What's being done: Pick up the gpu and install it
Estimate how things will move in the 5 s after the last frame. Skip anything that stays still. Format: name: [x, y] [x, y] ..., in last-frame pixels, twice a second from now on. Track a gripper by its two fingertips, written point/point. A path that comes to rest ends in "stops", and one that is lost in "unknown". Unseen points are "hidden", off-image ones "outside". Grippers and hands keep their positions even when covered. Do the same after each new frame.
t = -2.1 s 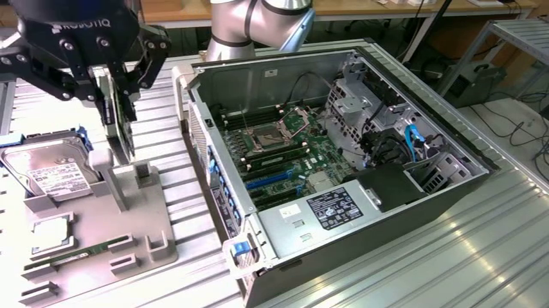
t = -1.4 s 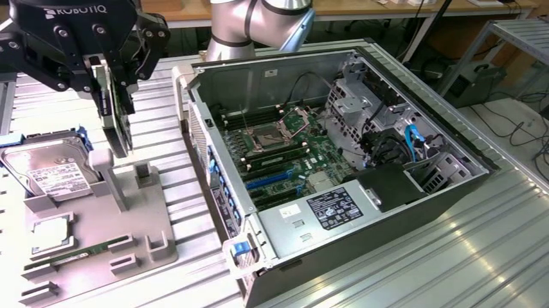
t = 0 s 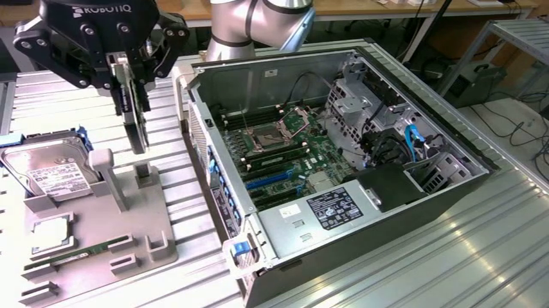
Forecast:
green graphics card with fan: [131, 105] [133, 105] [134, 104] [136, 104] [140, 103] [145, 102] [150, 102] [157, 100] [172, 98] [187, 95] [201, 93]
gripper: [143, 106]/[125, 109] [144, 106]/[126, 108] [144, 105]/[127, 108] [146, 105]/[129, 108] [149, 105]/[132, 108] [155, 104]/[137, 107] [159, 103]/[142, 106] [165, 102]/[149, 105] [176, 100]/[159, 103] [183, 99]/[167, 102] [201, 97]/[186, 99]

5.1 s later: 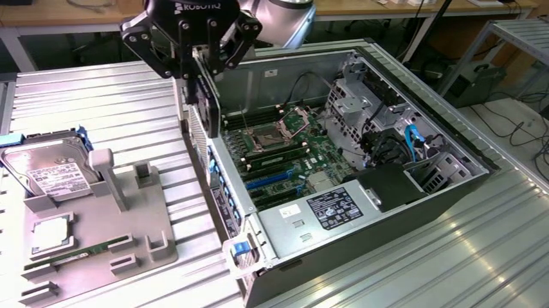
green graphics card with fan: [204, 92] [247, 87] [273, 83] [288, 81] [292, 81] [300, 80] [308, 78] [318, 77] [330, 75] [337, 74] [341, 74]
gripper: [209, 95]/[195, 98] [255, 89]/[242, 91] [280, 86]/[268, 88] [286, 85]/[274, 88] [291, 85]/[280, 87] [299, 84]/[287, 86] [306, 83]/[295, 85] [316, 82]/[306, 84] [328, 80]/[318, 82] [339, 79]/[329, 81] [339, 79]/[329, 81]

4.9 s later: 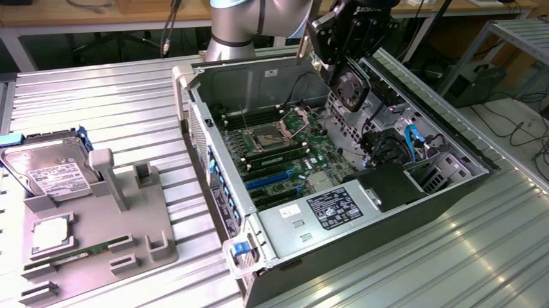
green graphics card with fan: [341, 74] [341, 74] [341, 73] [340, 73] [339, 72] [337, 72] [335, 71] [334, 70] stops

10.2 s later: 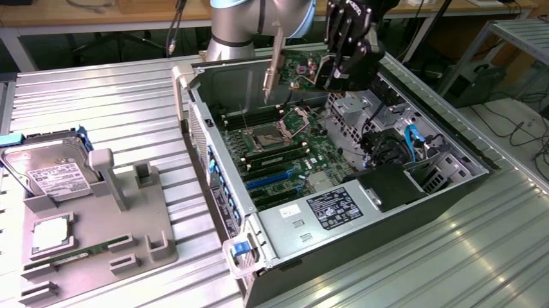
green graphics card with fan: [323, 69] [322, 71] [321, 71] [321, 72] [321, 73] [321, 74] [321, 76] [322, 77] [323, 78] stops

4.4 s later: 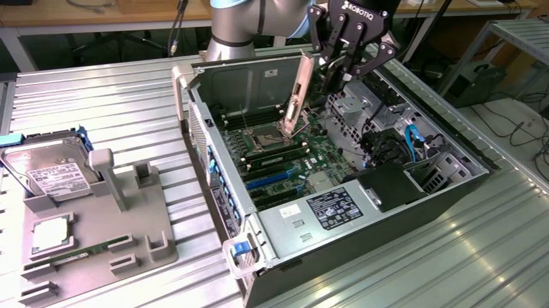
green graphics card with fan: [323, 80] [325, 81] [326, 82] [328, 83] [330, 84] [330, 85] [327, 87] [323, 90] [320, 92] [318, 95] [316, 97]
gripper: [325, 83]/[335, 89] [325, 84]/[336, 89] [325, 84]/[336, 89] [325, 85]/[336, 90] [325, 85]/[337, 90] [324, 87]/[336, 92] [323, 90]/[334, 95] [322, 93]/[332, 98] [321, 95]/[331, 101] [320, 97]/[329, 103] [319, 102]/[327, 108]

